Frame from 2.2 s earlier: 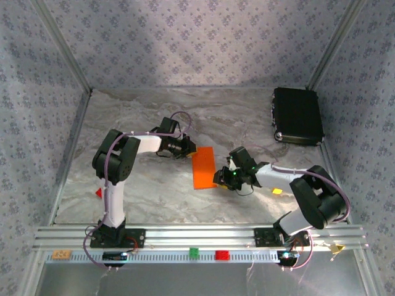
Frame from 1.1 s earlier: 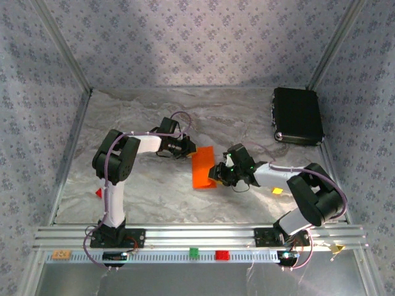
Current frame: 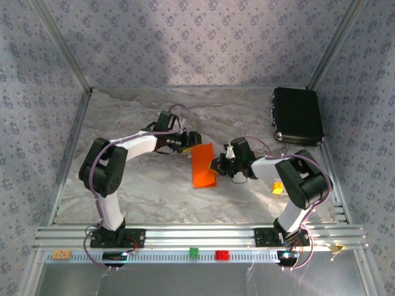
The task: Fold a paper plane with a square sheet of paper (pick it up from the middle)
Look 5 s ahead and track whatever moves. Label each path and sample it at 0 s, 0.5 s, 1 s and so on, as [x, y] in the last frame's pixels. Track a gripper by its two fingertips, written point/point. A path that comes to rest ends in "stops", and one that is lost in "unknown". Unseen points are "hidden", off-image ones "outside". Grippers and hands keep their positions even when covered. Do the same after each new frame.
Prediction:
robot's left gripper: [193, 148]/[202, 143] [186, 151]/[198, 147] [195, 162]/[204, 163] [200, 170]/[209, 177] [205, 178]/[214, 190] [204, 174]/[211, 186] [206, 178]/[208, 181] [206, 177]/[206, 177] [207, 175]/[207, 175] [205, 174]/[207, 174] [207, 171]/[209, 172]
robot's right gripper: [210, 167]/[210, 167] [211, 166]/[212, 167] [210, 162]/[211, 163] [208, 163]/[209, 164] [208, 163]/[209, 164] [208, 163]/[209, 164] [208, 163]/[209, 164] [216, 161]/[218, 163] [217, 167]/[218, 168] [210, 173]/[210, 173] [209, 172]/[209, 172]

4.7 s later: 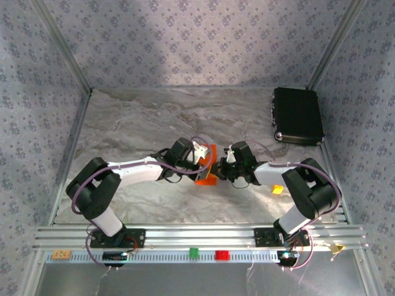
robot's right gripper: [209, 172]/[209, 172] [209, 172]/[209, 172] [209, 171]/[209, 171] [208, 171]/[209, 171] [208, 171]/[208, 171] [210, 173]/[210, 173] [213, 177]/[213, 177] [218, 177]/[218, 177] [216, 174]/[216, 174] stops

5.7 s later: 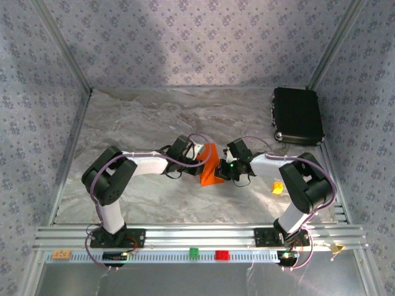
robot's right gripper: [215, 175]/[215, 175] [215, 175]/[215, 175] [215, 175]/[215, 175] [215, 175]/[216, 175] [216, 175]/[216, 175] [216, 168]/[216, 168] [210, 165]/[210, 166] [212, 169]/[212, 169] [215, 164]/[215, 164] [218, 165]/[218, 165] [221, 163]/[221, 163]

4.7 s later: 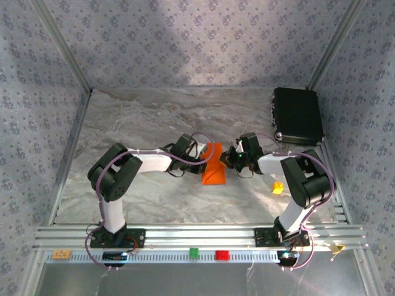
robot's left gripper: [205, 168]/[205, 168] [205, 168]/[205, 168] [205, 168]/[205, 168] [205, 168]/[205, 168] [200, 166]/[206, 168] [210, 167]/[212, 167] [214, 176]/[215, 176] [211, 178]/[212, 179] [207, 182]/[208, 182] [201, 187]/[201, 187] [209, 174]/[210, 174]
robot's right gripper: [219, 160]/[219, 160] [221, 162]/[221, 162] [219, 159]/[219, 159] [213, 167]/[214, 167] stops

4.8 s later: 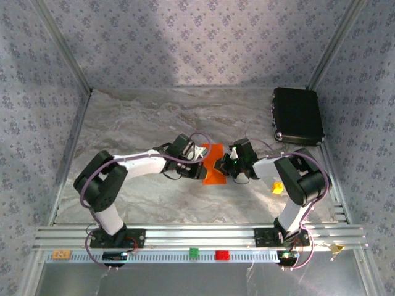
robot's left gripper: [206, 177]/[207, 177] [208, 178]/[208, 178] [208, 178]/[208, 178] [208, 178]/[208, 178] [208, 178]/[208, 178] [208, 178]/[208, 178] [208, 178]/[208, 178] [216, 169]/[216, 169] [215, 174]/[215, 174] [215, 174]/[215, 174] [212, 177]/[213, 177]
robot's right gripper: [214, 167]/[214, 167] [214, 166]/[214, 166] [209, 169]/[209, 169] [214, 169]/[214, 169] [222, 161]/[222, 161] [222, 157]/[222, 157] [219, 165]/[220, 165] stops

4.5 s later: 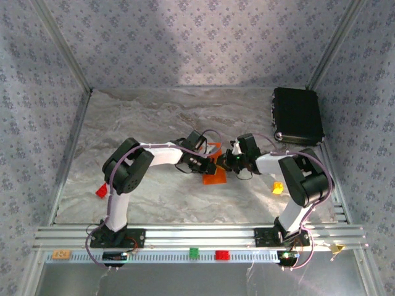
robot's left gripper: [215, 174]/[215, 174] [213, 177]/[213, 177] [208, 181]/[208, 181] [207, 181]/[208, 181] [206, 183]/[206, 184] [204, 172]/[205, 172] [206, 161]/[208, 161] [208, 164]/[209, 164] [207, 168]/[208, 168] stops
robot's right gripper: [216, 163]/[216, 164] [217, 166]/[217, 166] [217, 166]/[217, 166] [217, 166]/[217, 166] [217, 166]/[217, 166] [218, 159]/[220, 160] [225, 167]/[228, 169] [223, 171]/[226, 174] [221, 172]/[226, 176] [219, 176]/[224, 179] [217, 173]/[222, 176]

